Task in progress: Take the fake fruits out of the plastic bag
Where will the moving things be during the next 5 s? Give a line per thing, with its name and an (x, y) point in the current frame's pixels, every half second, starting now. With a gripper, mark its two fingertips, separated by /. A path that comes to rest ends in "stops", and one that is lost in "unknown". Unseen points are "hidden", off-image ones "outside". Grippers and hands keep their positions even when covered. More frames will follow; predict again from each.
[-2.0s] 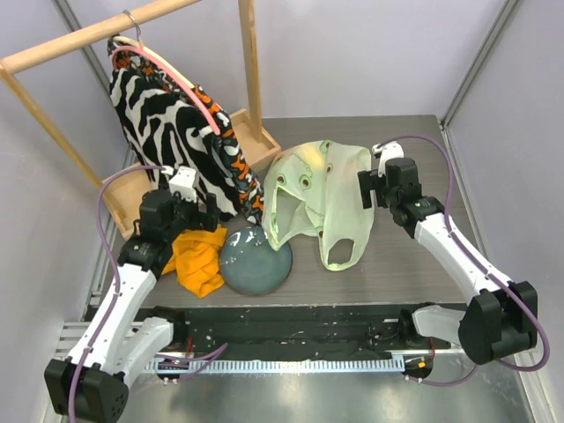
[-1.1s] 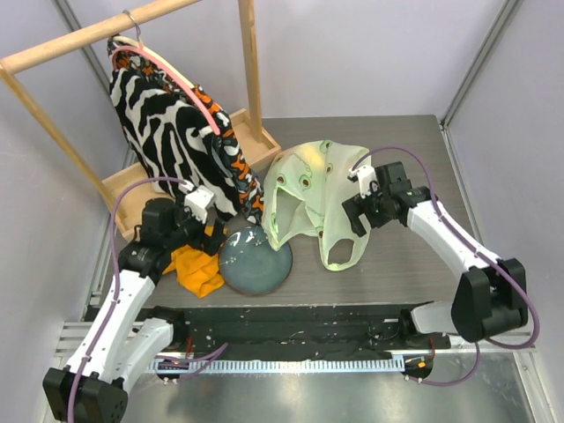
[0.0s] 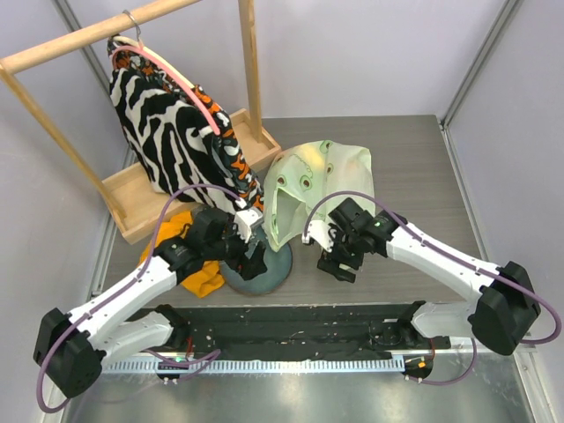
pale green plastic bag: (318, 197) (318, 197) (334, 180) (347, 157) (367, 147) (365, 179) (360, 177) (360, 175) (361, 132) (368, 142) (356, 180)
zebra-print garment on hanger: (181, 137) (181, 135) (181, 132) (189, 127) (186, 127) (182, 138) stops
robot's left gripper: (249, 249)/(266, 268) (264, 237)/(284, 249) (300, 196)/(300, 197) (318, 123)/(318, 123) (330, 195)/(330, 196) (323, 200)/(323, 201) (319, 200)/(319, 200) (317, 198)/(317, 198) (304, 115)/(304, 115) (302, 136)/(302, 136) (293, 200)/(293, 200)
robot's right gripper: (338, 278)/(344, 254) (336, 281)/(341, 256) (359, 204)/(359, 204) (411, 96)/(411, 96) (431, 89)/(431, 89) (420, 117)/(442, 115) (407, 193)/(437, 182) (403, 212)/(420, 204) (424, 59)/(424, 59) (427, 136)/(427, 136) (381, 147)/(401, 131)

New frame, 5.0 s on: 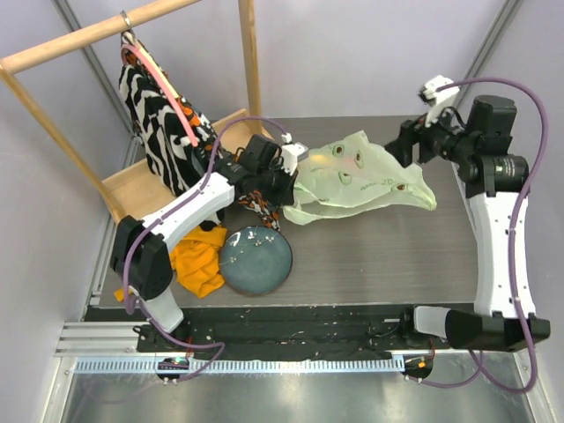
pale green plastic bag: (357, 180) (340, 170) (337, 173) (332, 176) (324, 179) (323, 176) (333, 177) stops
green apple: hidden (316, 180) (314, 182) (313, 183) (310, 183) (309, 182) (322, 162) (281, 206) (262, 233) (250, 245) (244, 253)
robot's left gripper: (293, 202)/(293, 202) (291, 179)/(292, 179) (286, 186)/(286, 186) (278, 199)/(279, 199) (274, 203)/(274, 203) (274, 201)/(277, 202) (268, 172)/(290, 185) (239, 123)/(272, 137) (126, 120)/(167, 117) (119, 145)/(158, 141) (135, 139)/(170, 137)
robot's right gripper: (386, 147)/(408, 133) (340, 197)/(342, 194) (331, 188)/(331, 187) (334, 183)/(335, 182) (320, 174)/(331, 167) (307, 179)/(314, 175) (322, 163)/(329, 158) (290, 200)/(291, 189) (250, 256)/(248, 247) (235, 257)/(233, 248) (236, 264)/(233, 238)

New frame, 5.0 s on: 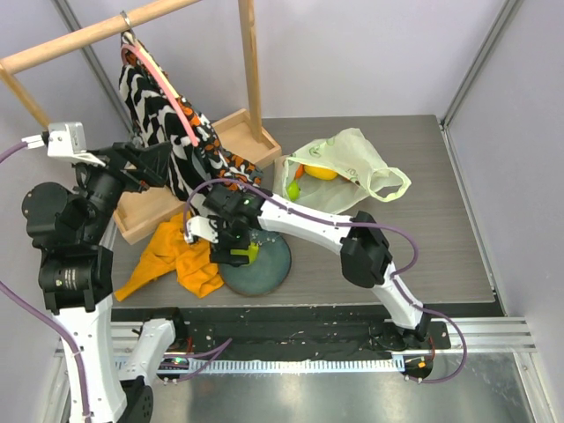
pale green plastic bag: (337, 174) (336, 175) (332, 177) (324, 169) (329, 171) (330, 171) (330, 171) (329, 169) (328, 168) (333, 166) (340, 164)
yellow mango: (322, 169) hidden hidden hidden (324, 164) (324, 164) (328, 165) (329, 163) (340, 165) (328, 175) (283, 203)
robot's left gripper: (134, 141)/(169, 139) (161, 131)/(191, 133) (203, 137)/(229, 149) (207, 136)/(233, 146) (204, 135)/(231, 145) (202, 134)/(229, 144) (205, 131)/(231, 141) (209, 128)/(235, 137) (211, 129)/(237, 138) (208, 135)/(235, 147) (182, 137)/(213, 149)
robot's right gripper: (235, 266)/(232, 240) (301, 193)/(305, 176) (314, 194)/(323, 176) (314, 170)/(323, 153) (330, 169)/(332, 165) (342, 172)/(346, 166) (321, 177)/(331, 160) (318, 167)/(328, 151) (334, 175)/(343, 159) (357, 183)/(370, 166) (270, 221)/(273, 197)

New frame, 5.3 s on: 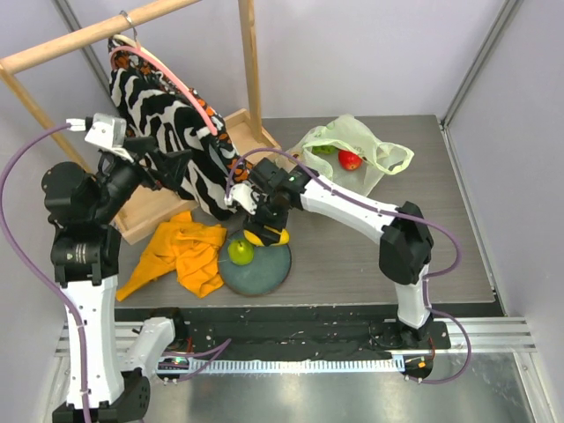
yellow mango: (266, 236) (261, 236) (260, 244) (261, 246) (261, 246) (261, 246) (261, 246) (261, 246) (260, 246) (256, 246) (251, 246)
red apple: (350, 160) (350, 160) (350, 160) hidden (352, 158) (352, 161) (365, 161) (360, 182) (311, 235) (283, 258) (278, 259)
robot's left gripper: (156, 138)/(191, 149) (159, 142)/(193, 152) (164, 142)/(196, 150) (179, 138)/(207, 144) (195, 136)/(222, 144) (196, 144)/(222, 152) (195, 143)/(221, 152) (191, 139)/(219, 149) (167, 150)/(198, 159) (152, 151)/(184, 157) (156, 152)/(186, 156)
robot's right gripper: (266, 243)/(270, 225) (262, 243)/(266, 225) (267, 247)/(272, 225) (335, 204)/(343, 188) (344, 173)/(357, 158) (339, 159)/(356, 144) (347, 163)/(363, 150) (341, 175)/(357, 157) (282, 264)/(284, 243) (268, 272)/(270, 253) (266, 273)/(268, 248)

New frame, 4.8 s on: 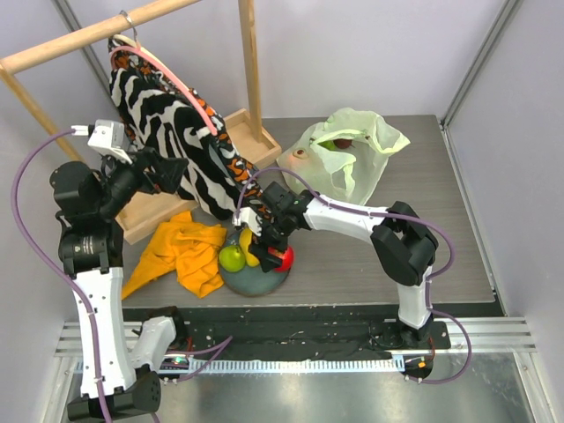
pale green plastic bag: (339, 160) (339, 160) (339, 160) (339, 160) (338, 161) (338, 164) (355, 181) (363, 202) (362, 203) (359, 203) (345, 202)
robot's left gripper: (155, 153)/(186, 158) (159, 149)/(188, 154) (215, 139)/(239, 153) (331, 181)/(345, 202) (350, 175)/(369, 191) (316, 199)/(316, 199) (302, 210)/(302, 210) (297, 188)/(297, 188) (292, 185)/(293, 185) (294, 182)/(294, 182) (272, 192)/(272, 192)
robot's right gripper: (264, 271)/(266, 250) (267, 254)/(270, 228) (351, 153)/(364, 143) (349, 164)/(357, 161) (359, 161)/(368, 162) (356, 168)/(365, 169) (392, 200)/(407, 198) (350, 211)/(359, 207) (342, 212)/(347, 208) (345, 208)/(347, 207) (325, 187)/(331, 184)

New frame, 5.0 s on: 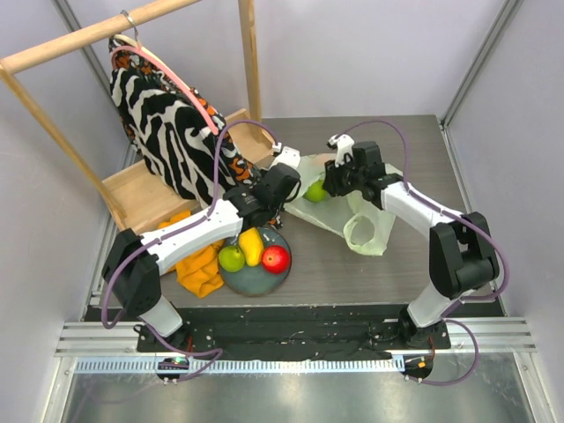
pale green plastic bag: (345, 202) (344, 197) (339, 198) (337, 195) (333, 199) stops
round green fruit: (315, 189) (314, 187) (316, 181) (324, 175) (296, 216) (250, 280) stops
robot's left gripper: (272, 192)/(272, 192) (280, 182)/(280, 182) (283, 184)/(283, 184) (266, 153)/(292, 159) (241, 111)/(277, 131) (118, 103)/(167, 114) (114, 142)/(160, 148) (119, 149)/(162, 152) (148, 130)/(184, 137) (269, 155)/(293, 177) (271, 177)/(295, 192)
robot's right gripper: (325, 187)/(331, 184) (303, 181)/(325, 176) (305, 182)/(322, 179) (324, 164)/(340, 152) (289, 223)/(294, 198) (249, 297)/(241, 272) (240, 295)/(234, 272) (247, 299)/(240, 267) (266, 261)/(269, 224) (314, 247)/(324, 219) (325, 246)/(329, 229)

